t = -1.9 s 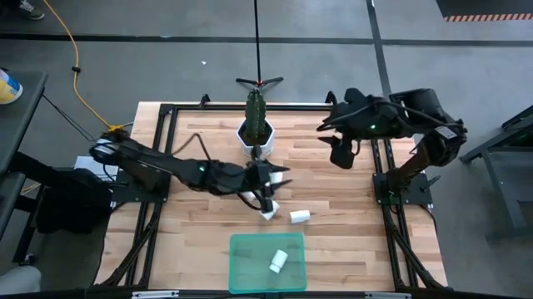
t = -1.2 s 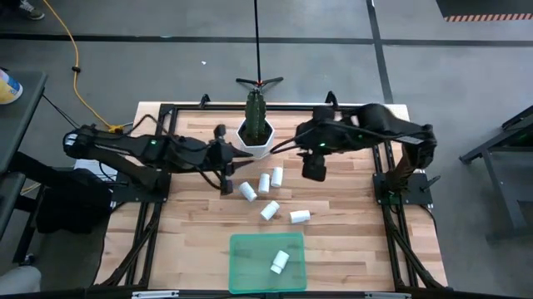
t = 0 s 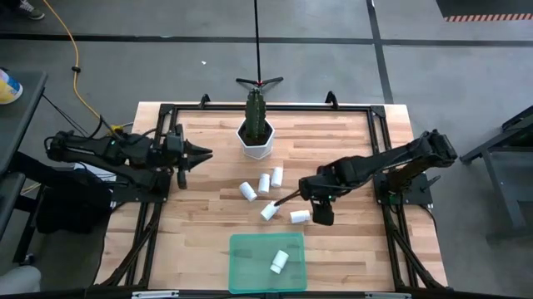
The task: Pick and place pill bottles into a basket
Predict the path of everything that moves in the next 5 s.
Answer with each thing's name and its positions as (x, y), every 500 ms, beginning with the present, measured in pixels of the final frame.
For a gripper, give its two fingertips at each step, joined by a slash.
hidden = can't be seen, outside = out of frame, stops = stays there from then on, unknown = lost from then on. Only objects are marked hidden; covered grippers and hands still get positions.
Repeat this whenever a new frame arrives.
white pill bottle: (300, 216) (300, 216) (300, 216) (300, 216) (300, 216) (300, 216) (300, 216) (300, 216) (298, 217) (293, 206) (287, 192)
robot's left gripper: (212, 150)/(212, 156) (209, 149)/(210, 154) (209, 149)/(210, 155) (209, 150)/(210, 155) (209, 150)/(210, 155) (209, 150)/(210, 155) (209, 151)/(210, 156) (209, 151)/(210, 156) (209, 151)/(210, 156) (209, 151)/(210, 156) (225, 157)/(226, 162)
robot's right gripper: (315, 209)/(316, 197) (308, 212)/(311, 200) (307, 219)/(308, 203) (309, 224)/(308, 208) (305, 225)/(304, 210) (305, 226)/(304, 212) (307, 222)/(307, 215) (307, 223)/(307, 216) (305, 223)/(304, 216) (304, 211)/(303, 203) (299, 192)/(298, 184)

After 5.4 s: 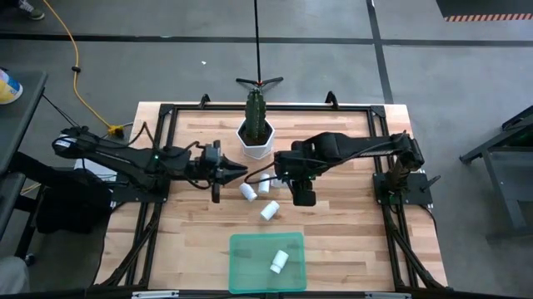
white pill bottle: (281, 181) (292, 192) (296, 211) (280, 205) (260, 198) (251, 200) (273, 232) (274, 258) (274, 271) (290, 266) (294, 261)
robot's left gripper: (247, 167)/(247, 172) (251, 166)/(252, 171) (250, 171)/(250, 176) (250, 172)/(250, 177) (250, 177)/(249, 182) (233, 158)/(233, 163) (226, 156)/(226, 161) (226, 158)/(226, 162) (225, 176)/(224, 180) stops
robot's right gripper: (294, 185)/(294, 176) (306, 194)/(304, 186) (309, 212)/(307, 204) (280, 207)/(278, 197) (252, 204)/(250, 193) (257, 204)/(256, 194) (289, 233)/(287, 225) (283, 267)/(281, 259) (281, 278)/(284, 273) (285, 273)/(291, 269) (293, 267)/(300, 263)

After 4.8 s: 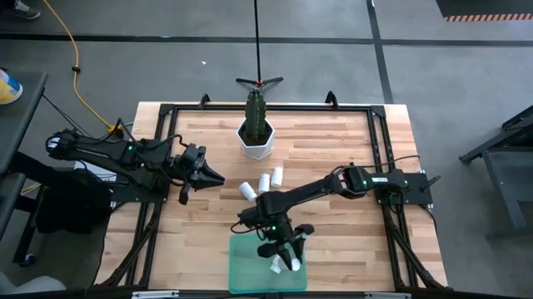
white pill bottle: (294, 262) (293, 260) (292, 257) (290, 251) (288, 247) (292, 245) (294, 244) (292, 246) (290, 249) stops
robot's right gripper: (292, 269)/(299, 265) (292, 267)/(300, 263) (291, 264)/(299, 259) (290, 261)/(297, 257) (287, 252)/(294, 249) (291, 251)/(298, 248) (292, 250)/(300, 247) (292, 249)/(301, 244) (291, 249)/(303, 243) (278, 242)/(288, 235) (257, 201)/(264, 188)

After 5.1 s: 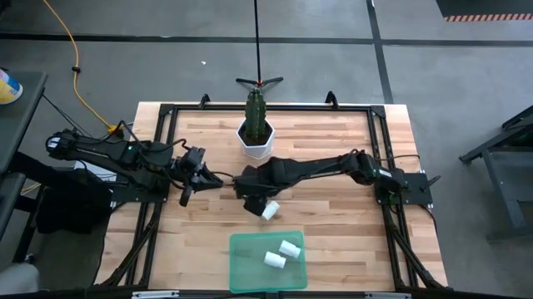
robot's left gripper: (222, 182)/(221, 186) (224, 169)/(224, 173) (224, 168)/(224, 173) (217, 163)/(217, 168) (207, 161)/(207, 165) stops
robot's right gripper: (257, 195)/(264, 182) (268, 200)/(279, 190) (257, 194)/(269, 187) (251, 196)/(265, 194) (254, 196)/(268, 196) (246, 192)/(259, 189) (247, 199)/(257, 190) (246, 204)/(255, 194) (247, 198)/(256, 189) (245, 204)/(254, 195) (244, 204)/(250, 198)

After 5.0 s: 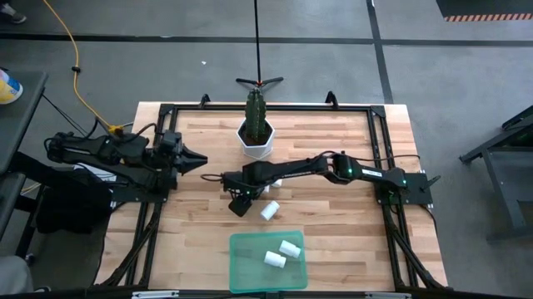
white pill bottle: hidden hidden hidden (272, 213) (276, 223) (284, 240) (293, 258) (298, 269) (297, 267) stops
robot's left gripper: (207, 158)/(207, 162) (210, 159)/(210, 163) (210, 159)/(210, 163) (210, 159)/(210, 163) (212, 161)/(212, 165) (214, 163)/(215, 167) stops
robot's right gripper: (244, 204)/(250, 198) (250, 207)/(254, 201) (264, 205)/(267, 198) (285, 226)/(288, 218) (291, 243)/(296, 235) (297, 266)/(303, 259) (301, 277)/(308, 271) (300, 279)/(307, 273) (299, 279)/(307, 271) (297, 269)/(303, 262) (280, 233)/(282, 224)

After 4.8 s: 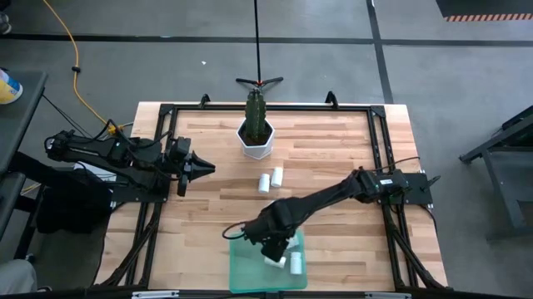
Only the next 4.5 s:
robot's right gripper: (284, 243)/(289, 235) (278, 222)/(276, 213) (287, 209)/(283, 202) (283, 209)/(278, 197) (276, 210)/(270, 198) (275, 211)/(269, 199) (276, 215)/(269, 203) (277, 211)/(273, 203) (290, 205)/(287, 198) (278, 214)/(278, 206)

